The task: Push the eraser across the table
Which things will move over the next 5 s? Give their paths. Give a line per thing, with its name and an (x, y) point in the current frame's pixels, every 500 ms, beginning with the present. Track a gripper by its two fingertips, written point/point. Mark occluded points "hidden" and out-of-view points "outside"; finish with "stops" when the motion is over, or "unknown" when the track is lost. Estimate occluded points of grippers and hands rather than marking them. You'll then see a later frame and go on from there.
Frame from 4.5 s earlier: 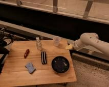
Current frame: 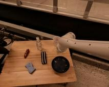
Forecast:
robot's right gripper: (57, 53)/(58, 53) (55, 54)/(56, 53) (52, 54)/(53, 54) (52, 54)/(53, 54) (48, 54)/(48, 53) (47, 55)/(47, 55) (46, 55)/(46, 55) (45, 55)/(46, 55) (45, 56)/(45, 56) (46, 56)/(46, 56) (46, 57)/(46, 56)

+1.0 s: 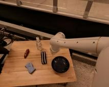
robot's right gripper: (52, 54)/(53, 54) (52, 54)/(53, 54) (48, 54)/(48, 53) (47, 55)/(47, 55) (46, 55)/(46, 55) (45, 55)/(46, 55) (45, 56)/(45, 56) (46, 56)/(46, 56) (46, 57)/(46, 56) (46, 58)/(49, 57) (46, 58)/(46, 57)

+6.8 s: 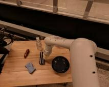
black and white striped eraser: (42, 58) (42, 58) (41, 59) (41, 59) (41, 59) (40, 60) (38, 60) (37, 60) (36, 61) (34, 62) (34, 62)
robot's right gripper: (45, 59)/(45, 59) (45, 57)/(46, 57) (44, 57)/(44, 57) (43, 58)/(44, 57) (43, 58)/(44, 57) (42, 58)/(43, 58) (42, 59)/(42, 59) (39, 60)/(40, 60) (38, 61)/(38, 60) (37, 61)/(37, 61) (37, 61)/(37, 61)

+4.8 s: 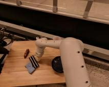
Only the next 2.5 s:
black and white striped eraser: (34, 62) (33, 62) (31, 63) (30, 64) stops
blue-gray folded cloth: (30, 68) (30, 68) (28, 70) (27, 71) stops
robot's right gripper: (37, 61)/(38, 61) (36, 62)/(37, 61) (35, 63)/(35, 62) (33, 63)/(34, 62) (33, 63)/(33, 62) (32, 63)/(33, 62)

